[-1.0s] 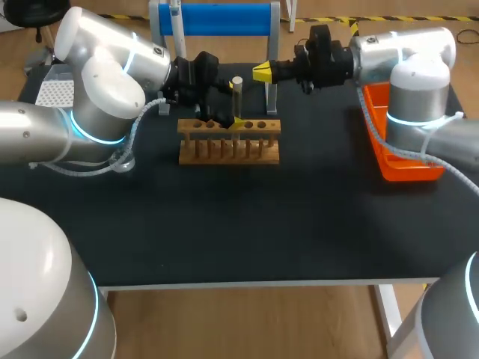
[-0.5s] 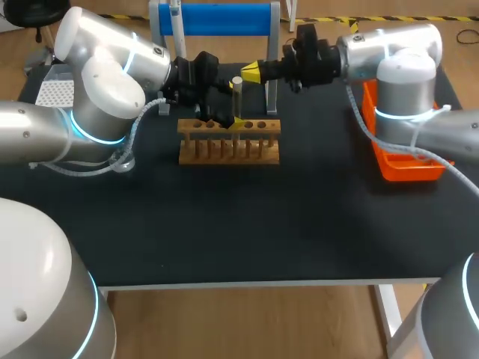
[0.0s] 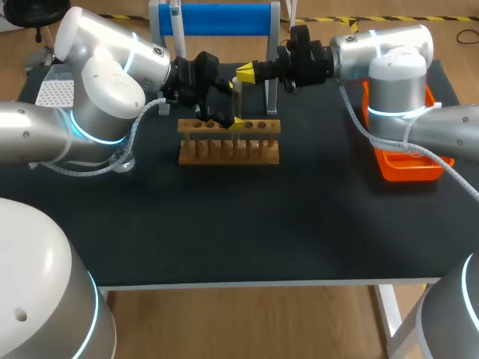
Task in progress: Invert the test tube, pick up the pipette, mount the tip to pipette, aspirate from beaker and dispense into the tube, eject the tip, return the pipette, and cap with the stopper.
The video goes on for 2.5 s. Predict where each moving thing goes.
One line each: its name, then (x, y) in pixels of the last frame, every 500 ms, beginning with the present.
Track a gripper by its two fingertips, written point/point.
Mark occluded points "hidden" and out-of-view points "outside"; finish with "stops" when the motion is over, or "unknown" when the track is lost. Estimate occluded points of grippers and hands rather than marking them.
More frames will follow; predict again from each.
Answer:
robot's right gripper: (234, 75)/(234, 75) (232, 77)/(232, 77) (231, 80)/(231, 80) (233, 69)/(233, 67) (268, 76)/(267, 55) (318, 116)/(318, 89)

